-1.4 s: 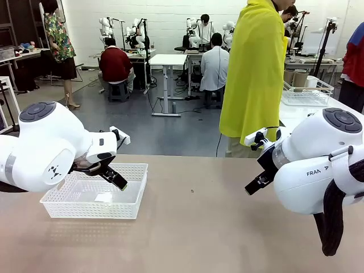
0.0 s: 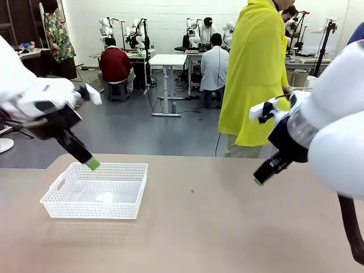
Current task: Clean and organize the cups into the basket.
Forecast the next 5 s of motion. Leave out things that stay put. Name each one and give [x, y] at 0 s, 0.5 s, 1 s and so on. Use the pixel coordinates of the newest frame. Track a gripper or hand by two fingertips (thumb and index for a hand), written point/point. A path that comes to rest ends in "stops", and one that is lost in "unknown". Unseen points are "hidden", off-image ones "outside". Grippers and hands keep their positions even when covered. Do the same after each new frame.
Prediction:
brown cup: [300, 81] [300, 81] [301, 79] [305, 68] [309, 61] [306, 63] [306, 64] [303, 65] [299, 66] [302, 65] [311, 74]
blue cloth: hidden [329, 121] [329, 119] [325, 103] [311, 73] [306, 78] [306, 79] [306, 79] [308, 82] [309, 84] [306, 89]
hand on the left: outside [299, 76]/[307, 76] [298, 72]/[304, 72] [298, 65]/[306, 63] [297, 60]/[303, 57] outside outside outside outside outside outside
hand on the right: [290, 93]/[291, 98] [329, 118]/[333, 123] [331, 112]/[334, 117] [327, 81]/[331, 88] [310, 54]/[315, 60] [308, 56]/[313, 62] [311, 56]/[316, 61] [313, 55]/[318, 59] [305, 57]/[309, 62] [314, 62]/[320, 64] [319, 73]/[327, 77]
robot's left gripper: [95, 166]/[83, 150] [53, 102]/[56, 115] [8, 104]/[10, 127] outside outside stops
robot's right gripper: [283, 166]/[259, 181] [326, 144]/[319, 137] outside outside outside stops

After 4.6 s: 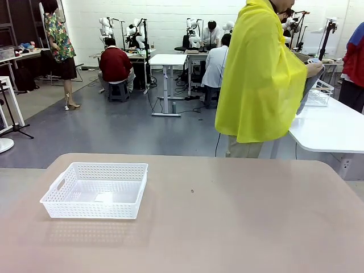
brown cup: [303, 64] [313, 77] [324, 89] [318, 117] [290, 170] [279, 191] stops
blue cloth: [309, 85] [306, 90] [303, 96] [300, 100] [297, 102] [296, 98] [294, 90] [288, 88] [285, 90] [287, 92] [292, 95]
hand on the left: outside outside outside [304, 77]/[313, 81] [302, 80]/[312, 84] [299, 79]/[309, 83] [292, 75]/[301, 76] [286, 71]/[292, 71] [286, 70]/[292, 70] [287, 69]/[292, 69] [292, 70]/[298, 68]
hand on the right: [316, 63]/[323, 65] [320, 76]/[328, 79] [323, 89]/[332, 94] [313, 115]/[320, 123] [284, 162]/[284, 174] [285, 165]/[285, 173] [301, 116]/[306, 117] [293, 77]/[296, 81] [291, 74]/[293, 80] [294, 73]/[297, 79] [297, 74]/[300, 79]
robot's left gripper: outside outside outside outside outside outside outside [18, 128]/outside [41, 141]/[14, 144] [40, 143]/[13, 145] [54, 153]/[28, 157]
robot's right gripper: outside outside outside outside outside outside outside outside outside outside [338, 178]/[344, 189]

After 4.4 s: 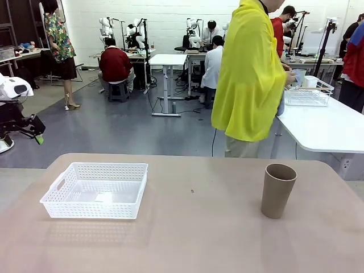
blue cloth: [286, 91] [291, 95] [294, 97] [296, 96] [297, 96] [299, 93] [304, 84] [303, 75] stops
hand on the left: [286, 69]/[291, 69] [291, 70]/[297, 68] [294, 69]/[301, 67] [294, 66]/[301, 65] [295, 63]/[301, 63] [295, 61]/[301, 62] [296, 61]/[302, 59] outside outside outside outside
hand on the right: [293, 73]/[296, 78] [296, 74]/[300, 79] [299, 74]/[302, 80] [301, 75]/[304, 80] [303, 75]/[306, 81] [305, 71]/[308, 77] [306, 59]/[309, 67] [304, 65]/[312, 68] [302, 65]/[311, 69] [300, 64]/[310, 71] [298, 63]/[309, 71]
robot's left gripper: [40, 142]/[13, 144] [50, 149]/[24, 153] [63, 164]/[38, 167] [64, 164]/[38, 167] [64, 173]/[38, 174] [68, 183]/[42, 183] [70, 182]/[44, 184] [70, 182]/[45, 183] [74, 184]/[50, 185] [76, 185]/[51, 185] [76, 187]/[52, 187]
robot's right gripper: outside [348, 178]/[354, 191] [318, 171]/[323, 178] [320, 169]/[322, 175] [317, 170]/[320, 179] [309, 179]/[313, 192] [302, 183]/[306, 196] [292, 185]/[298, 201] [283, 185]/[289, 201] [274, 188]/[282, 203] [266, 196]/[274, 211]

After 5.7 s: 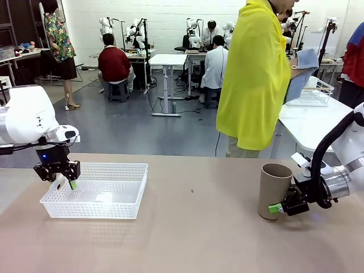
white perforated basket: [97, 191] [100, 191] [100, 191] [123, 189] [149, 188] [176, 191] [191, 193] [195, 192] stops
brown cup: [275, 191] [275, 191] [276, 189] [295, 155] [310, 126] [310, 123] [310, 125] [309, 127] [290, 130] [257, 138] [240, 152]
robot's left gripper: [69, 188]/[63, 189] [67, 189]/[63, 189] [66, 189]/[65, 189] [80, 188]/[79, 188] [114, 184]/[113, 184] [140, 187]/[138, 187] [154, 191]/[152, 191] [154, 188]/[152, 188] stops
robot's right gripper: [263, 201]/[266, 207] [263, 203]/[264, 205] [266, 195]/[271, 208] [284, 168]/[287, 179] [295, 136]/[298, 146] [296, 136]/[298, 146] [297, 137]/[298, 146] [297, 140]/[297, 148] [292, 143]/[291, 153] [248, 146]/[245, 163] [240, 168]/[241, 186]

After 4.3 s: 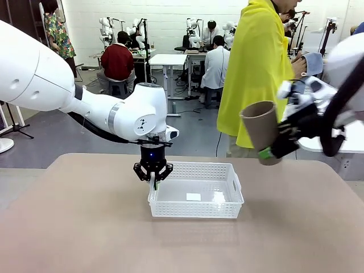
brown cup: [263, 133] [246, 146] [230, 160] [218, 169] [213, 173] [206, 182] [206, 187] [210, 189] [209, 192] [210, 194] [210, 196]
robot's right gripper: [262, 143]/[258, 156] [246, 162]/[246, 180] [229, 169]/[231, 186] [230, 168]/[233, 186] [224, 172]/[227, 189] [213, 183]/[216, 199] [216, 186]/[219, 202] [221, 184]/[225, 202] [223, 183]/[226, 202] [220, 169]/[223, 187] [271, 148]/[275, 168]

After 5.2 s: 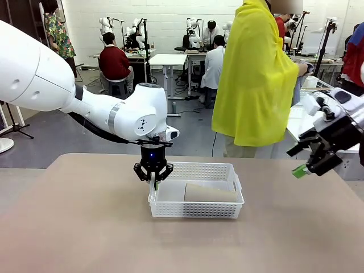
brown cup: [295, 66] [297, 66] [297, 67] [300, 70] [314, 81] [301, 135] [284, 186] stops
blue cloth: [300, 84] [305, 83] [302, 89] [303, 90] [301, 94] [299, 97] [299, 98] [298, 91] [290, 83] [287, 82] [290, 82]
hand on the left: outside outside outside [291, 68]/[297, 65] [299, 72]/[308, 71] [301, 77]/[311, 76] [301, 81]/[311, 79] [297, 75]/[307, 71] [287, 68]/[296, 65] [286, 68]/[293, 65] [288, 68]/[297, 65]
hand on the right: [304, 64]/[308, 68] [309, 66]/[316, 71] [309, 70]/[315, 75] [303, 68]/[312, 69] [313, 76]/[327, 80] [297, 126]/[303, 132] [282, 171]/[282, 174] [296, 139]/[306, 131] [291, 68]/[296, 77] [290, 70]/[296, 76] [295, 70]/[302, 75]
robot's right gripper: [290, 155]/[295, 175] [289, 154]/[294, 174] [314, 139]/[323, 157] [356, 132]/outside outside outside outside outside outside [345, 166]/[358, 183] [324, 177]/[336, 193]

